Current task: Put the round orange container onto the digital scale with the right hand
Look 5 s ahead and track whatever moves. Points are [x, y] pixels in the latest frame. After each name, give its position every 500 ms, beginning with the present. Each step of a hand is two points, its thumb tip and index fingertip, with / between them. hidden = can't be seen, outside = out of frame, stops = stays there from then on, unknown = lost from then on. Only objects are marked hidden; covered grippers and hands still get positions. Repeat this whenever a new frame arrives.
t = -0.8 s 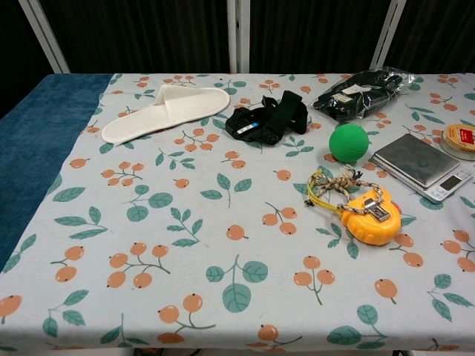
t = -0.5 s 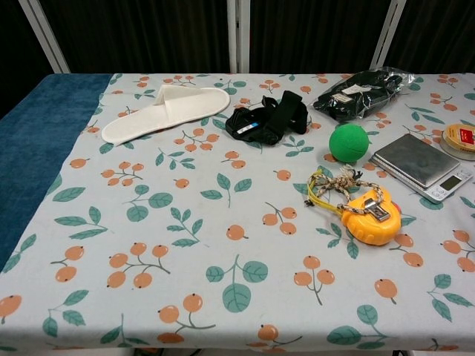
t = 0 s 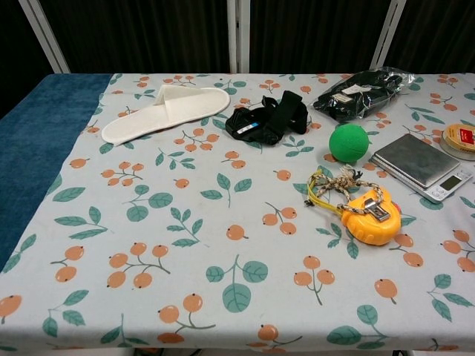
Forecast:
round orange container: [462, 142] [462, 142] [462, 142] [462, 142] [462, 142] [462, 142] [462, 142] [462, 142] [462, 142] [460, 140] [451, 129]
right robot hand: outside outside [474, 192]/[465, 171] [474, 205]/[441, 189] [474, 211]/[433, 194] [474, 188]/[446, 164] outside outside [474, 160]/[455, 118] [469, 159]/[443, 123] [456, 149]/[429, 114]

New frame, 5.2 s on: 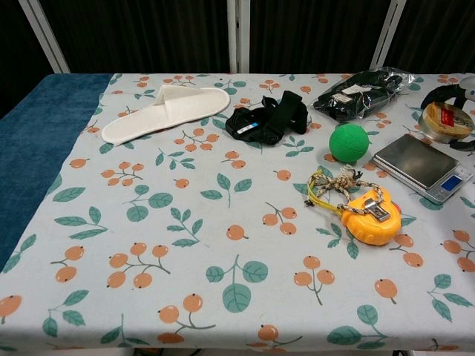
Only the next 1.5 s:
round orange container: [446, 123] [423, 142] [427, 148] [427, 148]
right robot hand: [450, 145]/[422, 108] [428, 163]/[399, 126] [442, 168]/[401, 112] outside

